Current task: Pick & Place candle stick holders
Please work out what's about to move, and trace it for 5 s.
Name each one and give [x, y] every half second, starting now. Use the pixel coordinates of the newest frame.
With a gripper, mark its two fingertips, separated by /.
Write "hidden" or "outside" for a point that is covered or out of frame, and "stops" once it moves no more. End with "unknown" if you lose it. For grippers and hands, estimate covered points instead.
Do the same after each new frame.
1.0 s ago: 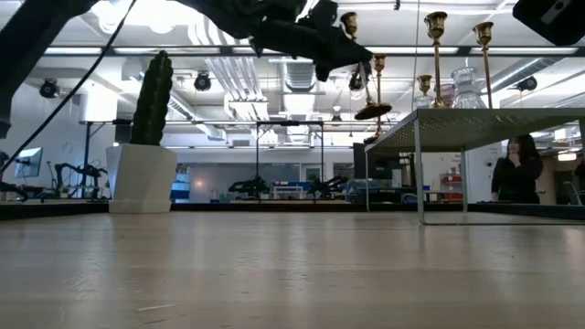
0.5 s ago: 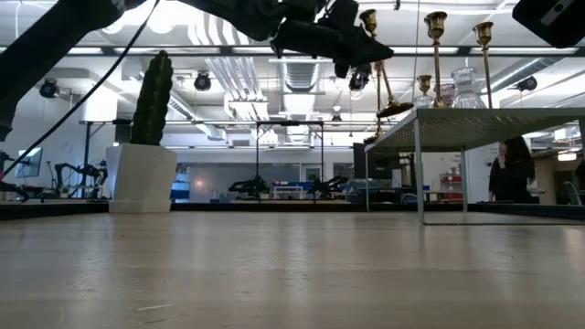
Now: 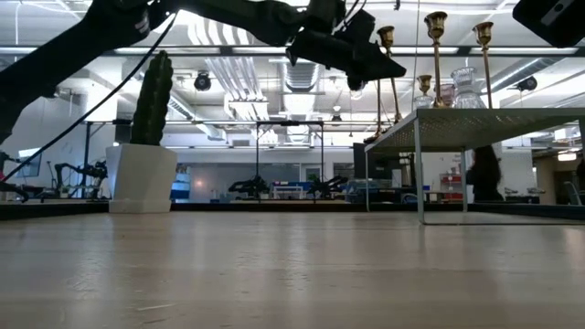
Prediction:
robot's left gripper: [401, 63]/[401, 62] [400, 63]/[402, 60] [395, 70]/[400, 63] [356, 44]/[362, 32] [280, 1]/outside [210, 60]/[203, 46] [192, 102]/[182, 95] [184, 119]/[174, 113] stops

